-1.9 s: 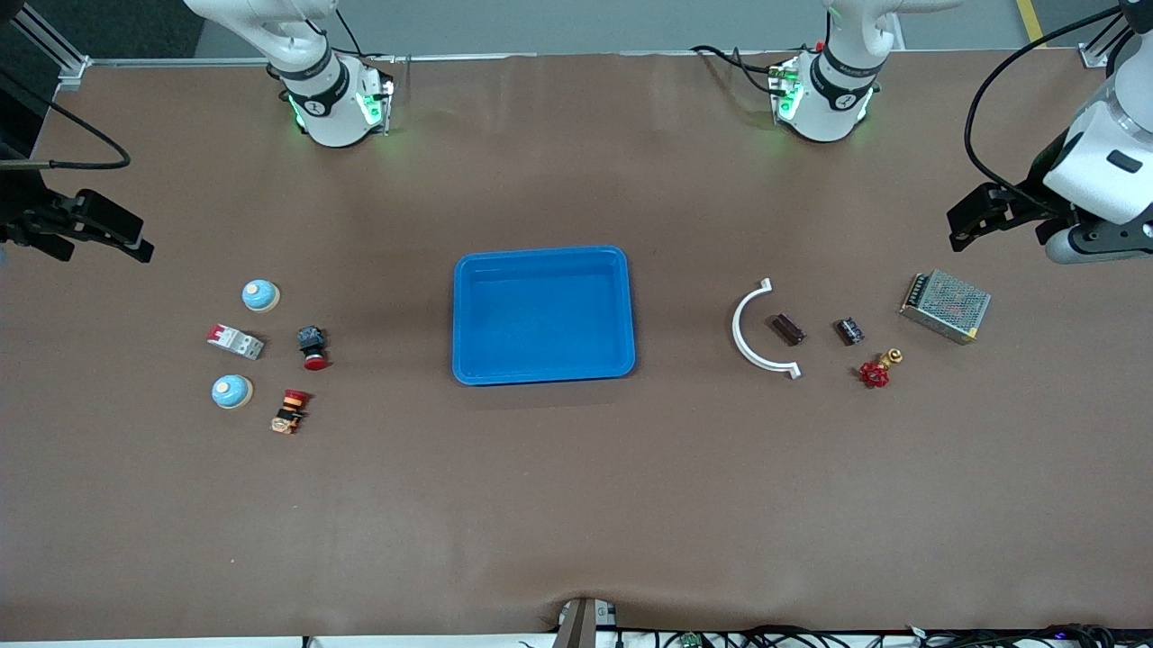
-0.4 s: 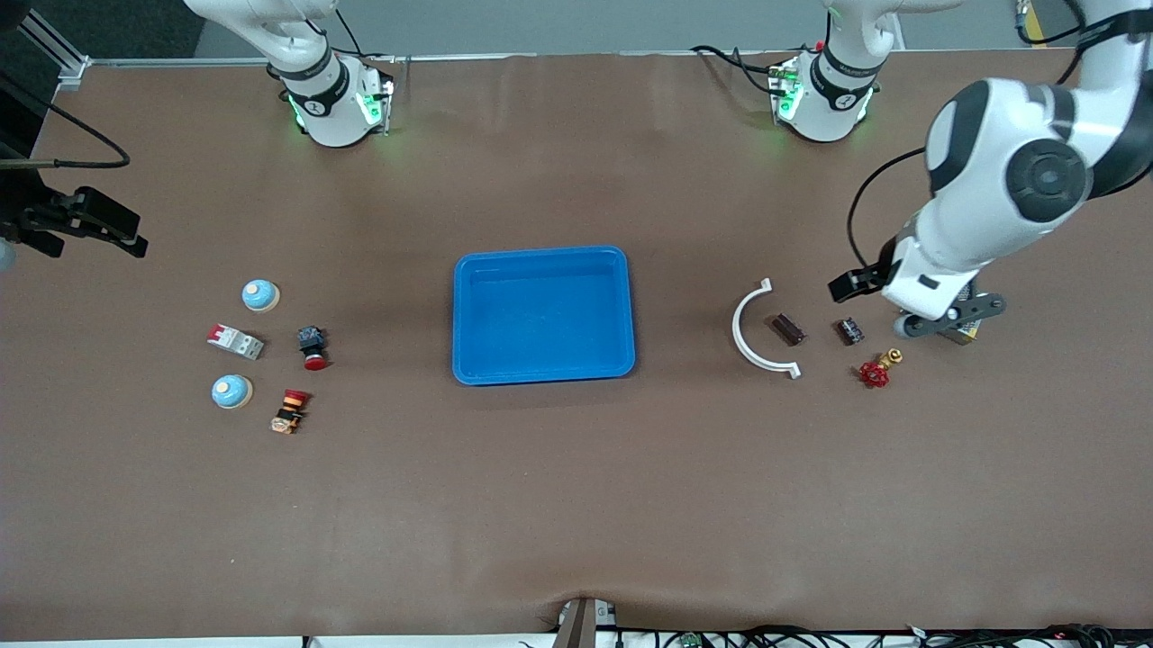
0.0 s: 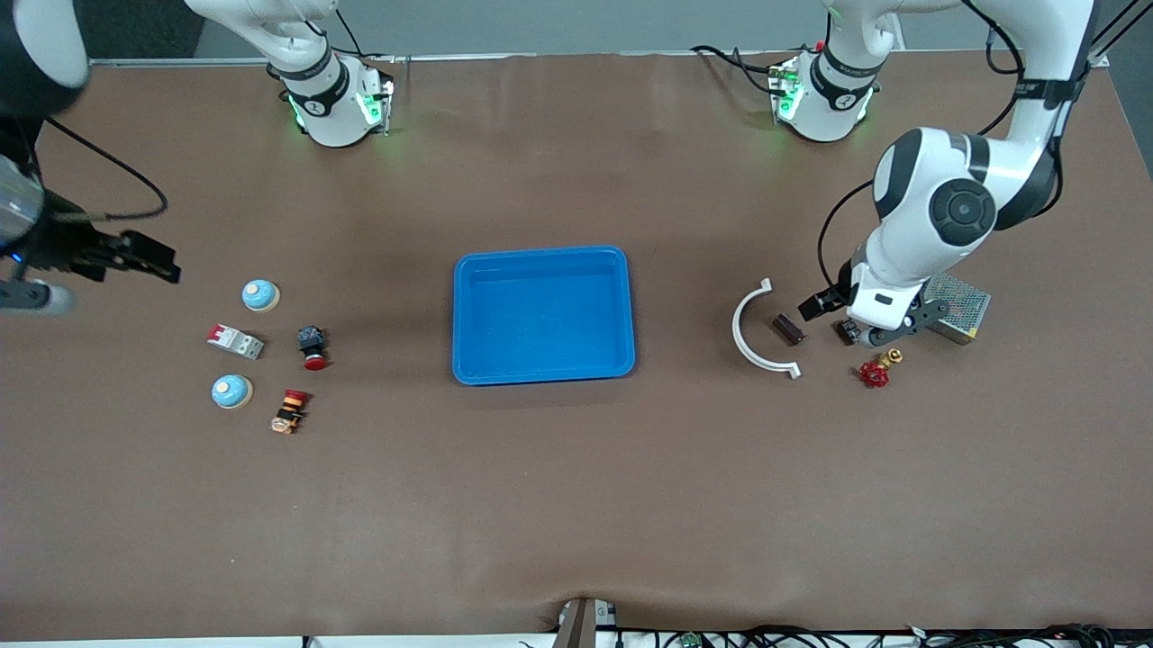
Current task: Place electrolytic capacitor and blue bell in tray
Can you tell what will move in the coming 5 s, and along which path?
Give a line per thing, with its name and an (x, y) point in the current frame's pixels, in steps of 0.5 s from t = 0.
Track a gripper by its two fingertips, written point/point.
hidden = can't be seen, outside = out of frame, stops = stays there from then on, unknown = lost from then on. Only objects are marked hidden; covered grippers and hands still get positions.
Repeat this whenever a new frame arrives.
blue bell: (231, 391) (231, 391) (231, 391) (231, 391) (231, 391) (231, 391) (231, 391) (231, 391) (245, 386) (278, 376) (330, 355)
long black electrolytic capacitor: (787, 329) (787, 329) (787, 329) (783, 328) (753, 316) (722, 304) (628, 291) (591, 293) stops
robot's left gripper: (809, 316)/(853, 295) (792, 328)/(823, 307) (774, 339)/(801, 315) (778, 332)/(790, 322) (786, 329)/(797, 319) (717, 308)/(727, 297) (625, 290)/(633, 278) (586, 294)/(592, 282) (579, 299)/(591, 276) (598, 329)/(623, 290) (699, 361)/(730, 318)
robot's right gripper: (110, 277)/(177, 278) (175, 326)/(226, 332) (208, 359)/(252, 366) (217, 372)/(259, 378) (215, 380)/(258, 386) (214, 385)/(257, 391) (215, 389)/(254, 394) (221, 390)/(250, 394) (230, 384)/(261, 386) (260, 373)/(294, 375) (316, 348)/(349, 355)

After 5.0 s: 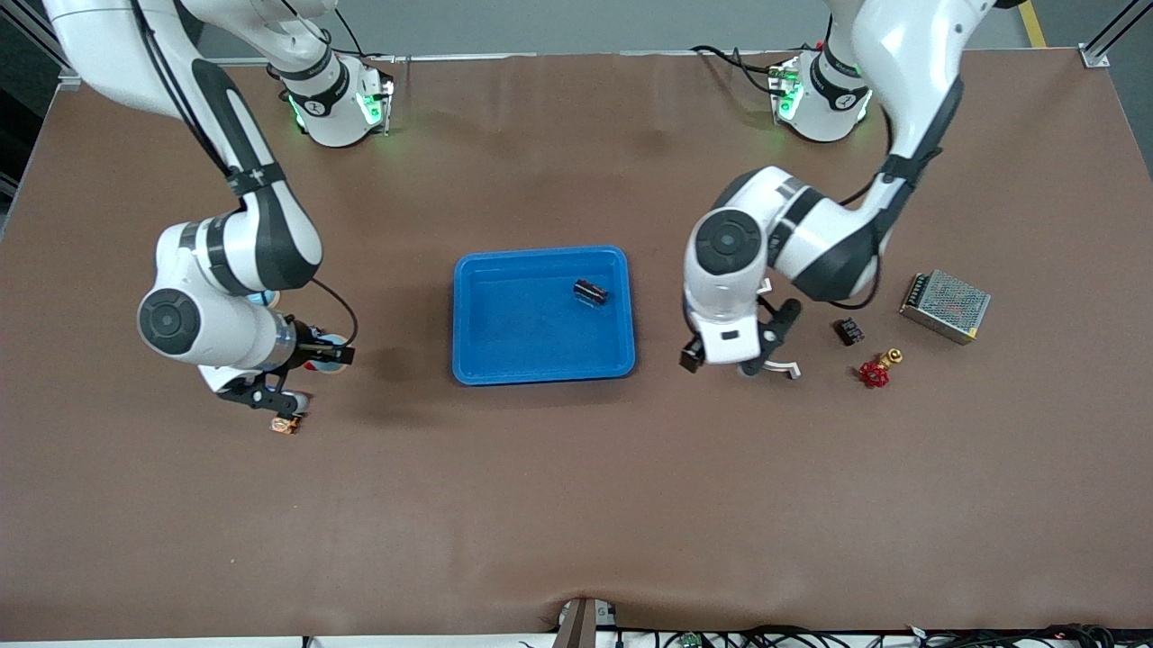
blue bell: (330, 355) (411, 328) (459, 311) (476, 299) (492, 286) stops
short black electrolytic capacitor: (848, 331) hidden (848, 331) (848, 331) (848, 331) (784, 331) (719, 331) (658, 331) (624, 329) (594, 328) (594, 328)
robot's left gripper: (699, 361)/(730, 318) (808, 354)/(844, 317) (872, 341)/(911, 311) (852, 346)/(886, 320) (844, 342)/(863, 327) (833, 347)/(844, 336) (757, 352)/(766, 338) (648, 339)/(656, 324) (599, 333)/(606, 318) (593, 343)/(602, 325) (611, 383)/(637, 343)
robot's right gripper: (316, 348)/(349, 355) (398, 319)/(428, 331) (445, 301)/(473, 317) (470, 283)/(496, 300) (482, 276)/(507, 291) (484, 273)/(508, 289) (487, 281)/(511, 296) (486, 275)/(518, 299) (478, 256)/(516, 286) (394, 283)/(443, 300) (290, 290)/(344, 292)

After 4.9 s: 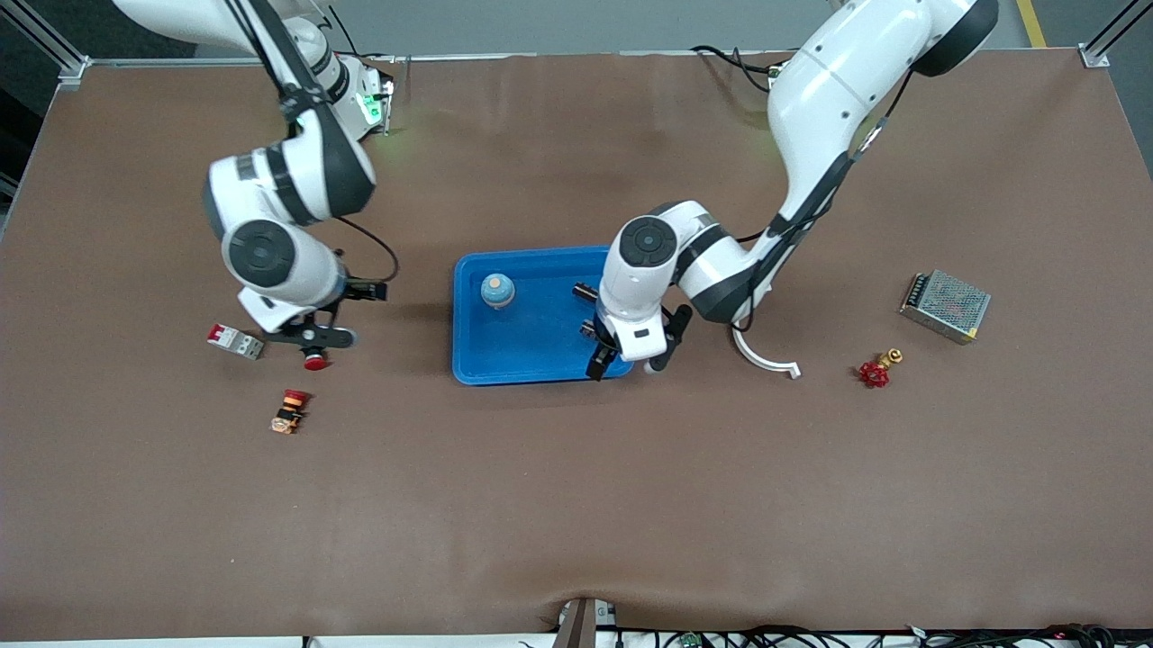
blue bell: hidden (259, 295) (259, 295) (259, 295) (259, 295) (259, 295) (259, 295) (259, 295) (259, 294) (266, 288) (323, 291)
robot's left gripper: (598, 374)/(618, 337) (678, 397)/(717, 360) (796, 371)/(852, 341) (923, 298)/(997, 280) (976, 266)/(1057, 255) (1005, 232)/(1089, 224) (1001, 220)/(1084, 211) (994, 216)/(1076, 209) (986, 218)/(1066, 211) (978, 220)/(1058, 213) (976, 220)/(1056, 214)
robot's right gripper: (316, 289)/(370, 294) (253, 280)/(303, 283) (223, 274)/(270, 279) (212, 288)/(257, 291) (228, 296)/(272, 298) (231, 296)/(274, 298) (235, 298)/(277, 300) (243, 301)/(272, 302) (245, 298)/(274, 299) (247, 289)/(278, 293) (296, 292)/(325, 300)

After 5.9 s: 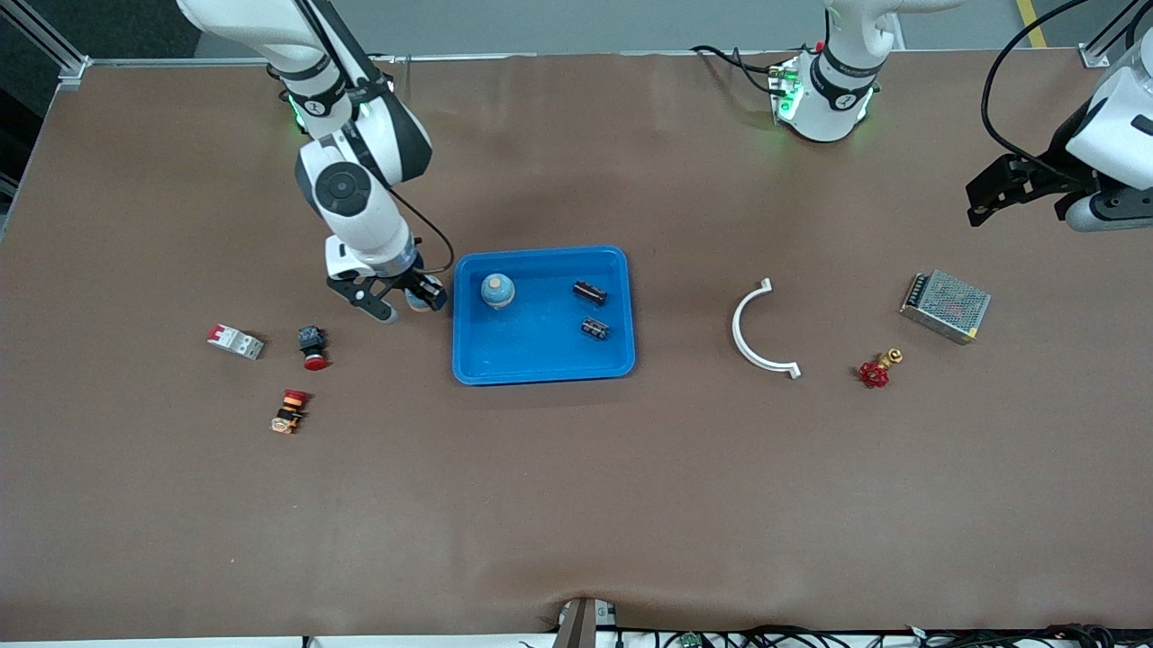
blue bell: (422, 295) (461, 317) (483, 328) (495, 336) stops
robot's right gripper: (410, 289)/(436, 305) (448, 308)/(472, 327) (470, 322)/(493, 342) (488, 326)/(510, 346) (488, 327)/(510, 347) (486, 329)/(508, 349) (484, 330)/(506, 351) (478, 325)/(508, 354) (467, 319)/(500, 352) (423, 320)/(464, 346) (353, 338)/(401, 355)

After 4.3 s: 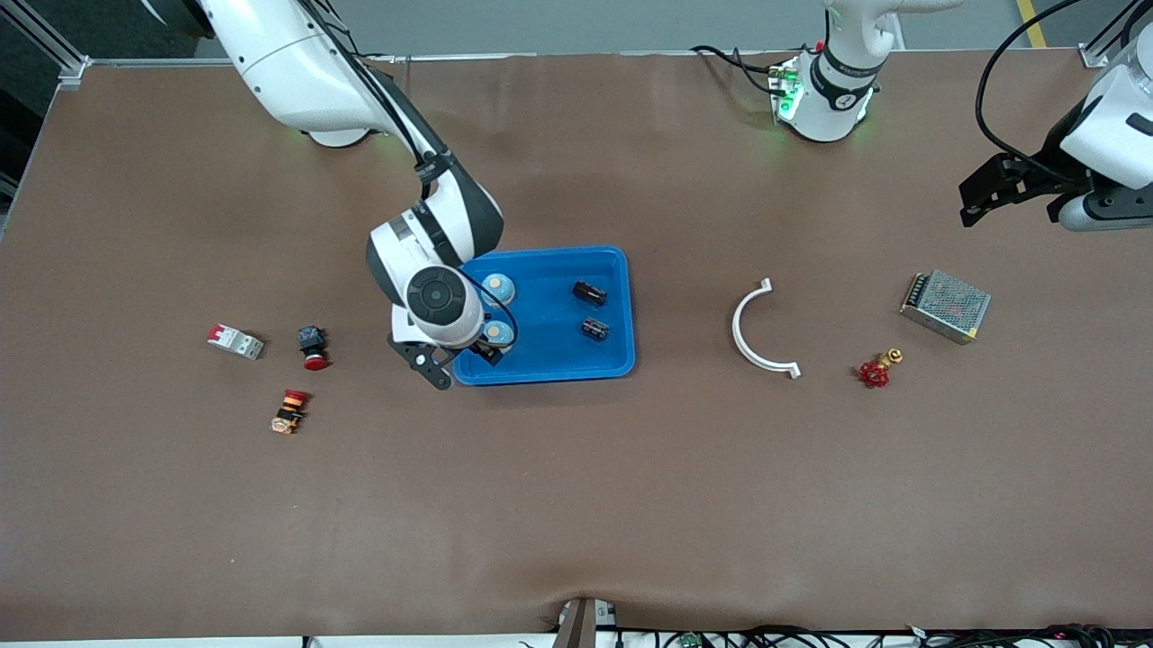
robot's left gripper: (967, 221)/(1046, 216) (966, 216)/(1045, 211) (966, 216)/(1046, 210) (957, 210)/(1036, 206) (953, 205)/(1032, 201) (951, 203)/(1030, 200) (955, 200)/(1035, 196) (964, 199)/(1045, 194) (963, 199)/(1044, 195) (960, 198)/(1040, 195) (974, 197)/(1054, 193)
robot's right gripper: (451, 319)/(487, 350) (380, 327)/(426, 347) (312, 352)/(361, 366) (225, 357)/(279, 366) (149, 311)/(214, 321) (64, 282)/(136, 290) (44, 266)/(119, 274) outside/(79, 258) outside/(69, 250) outside/(69, 249) outside/(81, 246)

